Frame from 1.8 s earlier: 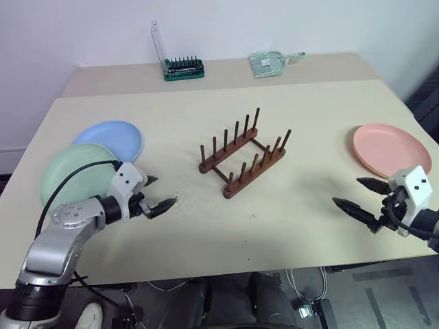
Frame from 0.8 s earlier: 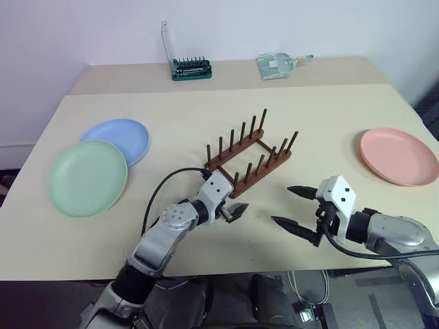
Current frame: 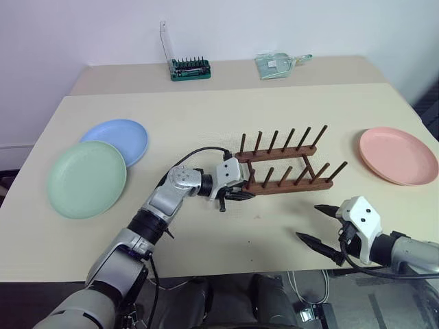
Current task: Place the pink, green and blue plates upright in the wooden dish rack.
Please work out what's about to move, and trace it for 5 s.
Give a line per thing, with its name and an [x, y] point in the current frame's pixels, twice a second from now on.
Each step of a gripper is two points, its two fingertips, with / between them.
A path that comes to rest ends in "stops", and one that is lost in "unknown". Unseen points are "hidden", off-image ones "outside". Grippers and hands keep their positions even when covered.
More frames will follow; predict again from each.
wooden dish rack: [287, 165] [285, 165] [284, 165] [283, 156] [281, 146] [278, 142] [277, 142] [279, 142] [281, 143] [281, 143] [276, 143]
pink plate: [399, 157] [399, 157] [399, 157] [399, 156] [398, 155] [396, 153] [395, 85] [362, 59] [338, 79] [330, 105] [319, 116]
green plate: [88, 179] [88, 179] [88, 179] [87, 179] [87, 180] [84, 182] [82, 182] [84, 181] [84, 180] [84, 180] [78, 183]
blue plate: [113, 144] [113, 144] [113, 144] [113, 144] [112, 144] [109, 146] [107, 147] [109, 145] [110, 145] [110, 145] [104, 147]
left gripper: [255, 195]/[251, 184] [258, 200]/[254, 192] [260, 205]/[258, 201] [258, 192]/[256, 189] [251, 183]/[249, 180] [249, 180]/[247, 177] [245, 179]/[243, 177] [241, 178]/[240, 175] [240, 175]/[239, 172] [236, 168]/[235, 166] [137, 117]/[115, 116]
right gripper: [296, 232]/[313, 206] [304, 213]/[316, 198] [313, 194]/[318, 189] [329, 184]/[336, 178] [356, 179]/[369, 168] [378, 170]/[388, 162] [384, 103]/[391, 99] [362, 72]/[370, 70] [356, 71]/[367, 68] [367, 60]/[386, 54] [289, 119]/[302, 93]

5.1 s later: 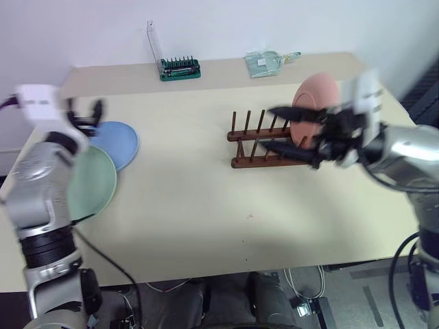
green plate: [76, 184] [78, 183] [91, 180] [157, 135] [214, 105] [223, 92] [264, 46] [282, 76] [281, 107] [278, 116] [285, 119]
blue plate: [102, 148] [104, 147] [100, 143] [95, 147] [93, 151] [97, 149] [99, 149] [96, 150] [95, 151] [95, 151] [104, 147]
left gripper: [101, 99]/[71, 99] [78, 169]/[54, 177] [66, 194]/[57, 199] [122, 133]/[118, 135] [174, 90]/[169, 92] [164, 83]/[154, 84] [147, 95]/[126, 92] [213, 171]/[201, 159] [225, 183]/[214, 169] [207, 146]/[188, 135] [73, 143]/[62, 155]
right gripper: [259, 143]/[268, 110] [244, 164]/[252, 135] [237, 177]/[243, 152] [226, 166]/[230, 134] [221, 142]/[220, 126] [229, 124]/[228, 119] [262, 79]/[270, 75] [278, 82]/[285, 81] [275, 96]/[282, 95] [277, 87]/[302, 63] [241, 107]/[263, 71]

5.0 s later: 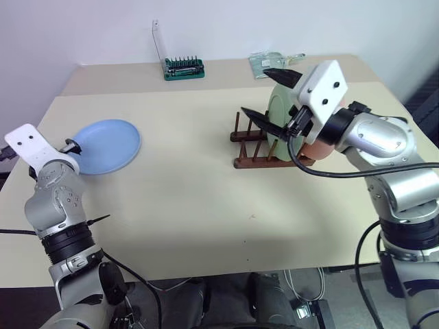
wooden dish rack: [275, 143] [275, 143] [271, 143] [268, 142] [265, 142] [268, 142] [264, 142] [262, 143] [262, 143] [264, 144] [270, 145]
pink plate: [318, 117] [317, 117] [312, 116] [309, 114] [306, 113] [309, 114] [304, 113] [302, 114] [302, 114] [303, 114] [310, 117]
green plate: [285, 119] [285, 119] [281, 117] [278, 116] [274, 115] [277, 116] [272, 115] [271, 116] [270, 116] [272, 116] [278, 119]
blue plate: [104, 147] [117, 142] [181, 83] [213, 77] [219, 69] [242, 58] [250, 86] [239, 77] [238, 110] [238, 120] [245, 121]
left gripper: [73, 143]/[62, 155] [100, 160]/[95, 163] [143, 81]/[139, 83] [155, 58]/[149, 58] [105, 28]/[93, 27] [175, 137]/[156, 131] [193, 152]/[179, 144] [194, 155]/[180, 146] [196, 155]/[181, 146] [194, 157]/[179, 148] [183, 167]/[169, 157]
right gripper: [241, 107]/[263, 71] [219, 147]/[235, 115] [212, 142]/[219, 110] [216, 116]/[213, 109] [220, 104]/[220, 100] [234, 64]/[241, 64] [241, 85]/[248, 84] [232, 76]/[240, 76] [232, 103]/[242, 99] [253, 112]/[274, 91] [329, 169]/[348, 153]

